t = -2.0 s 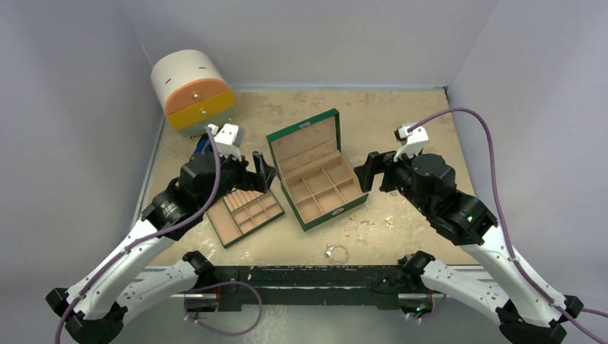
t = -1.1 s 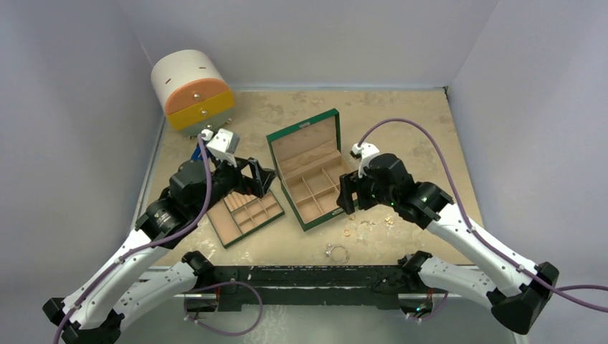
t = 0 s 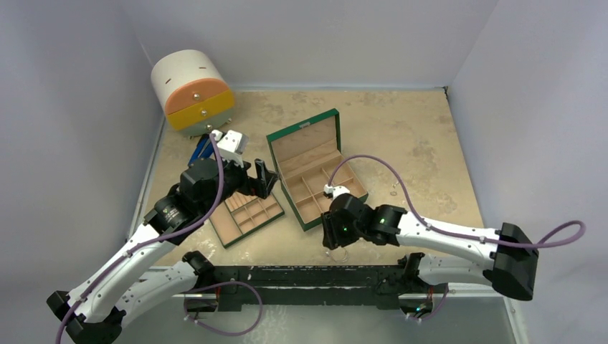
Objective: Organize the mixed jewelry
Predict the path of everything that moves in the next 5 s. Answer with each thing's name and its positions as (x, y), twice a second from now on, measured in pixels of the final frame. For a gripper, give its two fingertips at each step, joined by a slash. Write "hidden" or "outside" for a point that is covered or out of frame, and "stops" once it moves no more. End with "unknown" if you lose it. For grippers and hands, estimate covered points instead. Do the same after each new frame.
robot's right gripper: (324, 243)/(334, 239) (324, 253)/(333, 250) (324, 253)/(331, 251) (326, 254)/(332, 252) (327, 253)/(328, 253) (326, 245)/(326, 245) (325, 215)/(325, 215) (334, 181)/(335, 181) (331, 169)/(331, 169) stops

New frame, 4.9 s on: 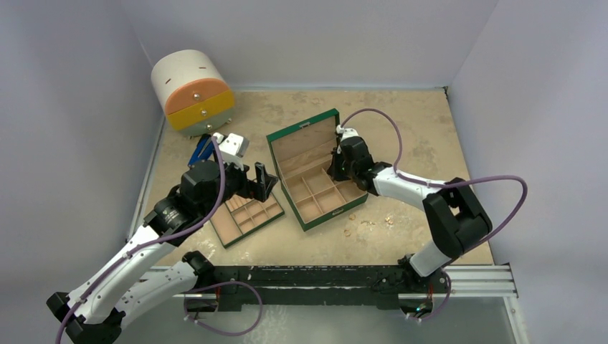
robot's left gripper: (250, 166)/(277, 178) (250, 166)/(277, 178) (250, 167)/(277, 178) (249, 166)/(276, 177) (244, 164)/(272, 173) (214, 172)/(246, 167) (204, 192)/(230, 177) (222, 212)/(242, 202) (227, 222)/(241, 215) (229, 219)/(235, 216) (231, 218)/(232, 218)
robot's right gripper: (331, 171)/(331, 171) (332, 171)/(332, 171) (329, 171)/(337, 171) (333, 163)/(343, 163) (348, 168)/(359, 169) (356, 177)/(367, 176) (355, 177)/(366, 176) (355, 180)/(366, 179) stops

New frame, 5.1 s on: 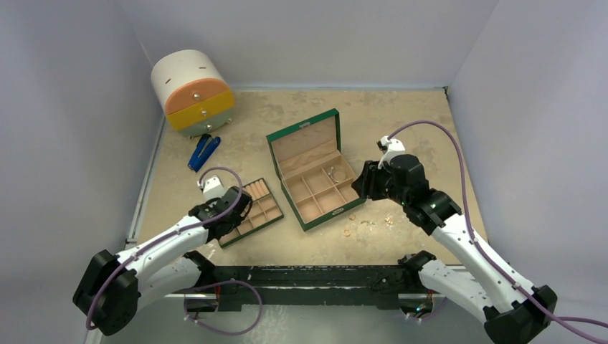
green tray with beige compartments: (243, 213) (243, 199) (241, 197) (249, 199) (263, 201) (282, 199) (314, 199) (329, 185) (331, 171) (330, 173) (328, 176)
robot's left gripper: (231, 218)/(232, 217) (230, 205)/(231, 204) (228, 204)/(229, 203) (234, 209)/(235, 208) (249, 209)/(251, 208) (265, 202)/(266, 202) (301, 202)/(302, 202) (316, 188)/(317, 188) (320, 177)/(321, 177) (320, 183)/(321, 182) (318, 185)/(319, 184)
robot's right gripper: (353, 183)/(364, 182) (352, 184)/(364, 182) (352, 184)/(364, 182) (353, 184)/(364, 182) (356, 181)/(367, 180) (360, 179)/(372, 179) (369, 179)/(381, 180) (394, 174)/(408, 178) (398, 175)/(413, 179) stops

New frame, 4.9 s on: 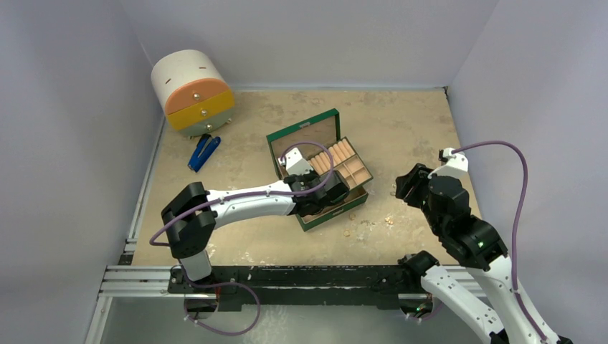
green tray with beige compartments: (329, 175) (325, 181) (324, 186) stops
robot's left gripper: (318, 184)/(319, 184) (314, 189)/(315, 188) (312, 192)/(313, 192) (312, 194)/(313, 193) (307, 198)/(314, 193) (304, 186)/(314, 181) (275, 161)/(288, 156) (264, 153)/(280, 155) (257, 162)/(272, 167) (251, 168)/(266, 172) (249, 167)/(265, 171)
robot's right gripper: (398, 177)/(413, 181) (398, 177)/(413, 181) (397, 177)/(412, 181) (396, 178)/(412, 182) (395, 178)/(411, 182) (384, 178)/(400, 181) (348, 184)/(361, 182) (326, 191)/(336, 188) (312, 191)/(322, 188) (306, 191)/(316, 188) (306, 195)/(314, 193)

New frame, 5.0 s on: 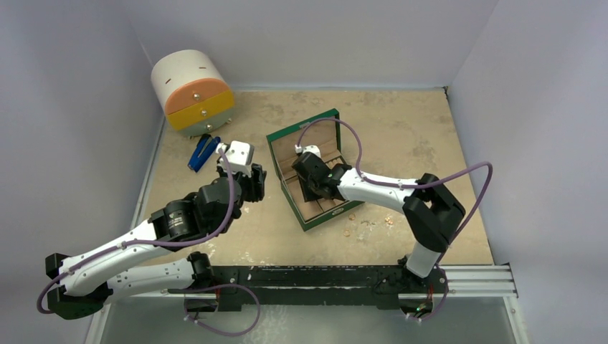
robot's left gripper: (249, 167)/(265, 171) (248, 166)/(264, 170) (247, 166)/(262, 169) (246, 165)/(261, 168) (240, 164)/(258, 167) (235, 163)/(254, 166) stops
robot's right gripper: (307, 195)/(314, 192) (307, 194)/(315, 191) (324, 179)/(334, 177) (372, 175)/(384, 176) (391, 168)/(401, 172) (396, 172)/(405, 176) (398, 175)/(405, 178) (401, 175)/(405, 177) (402, 177)/(404, 178) (402, 177)/(402, 177) (403, 168)/(403, 168)

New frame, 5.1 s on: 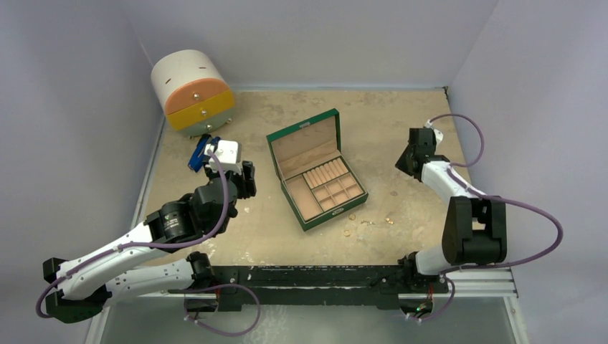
robot's right gripper: (403, 166)/(403, 166) (387, 159)/(387, 159) (354, 166)/(354, 166) (337, 179)/(337, 179) (339, 187)/(339, 187) (341, 193)/(341, 193) (344, 193)/(347, 192) (362, 189)/(368, 190) (381, 189)/(387, 191) (388, 193)/(394, 196) (397, 191)/(402, 194)

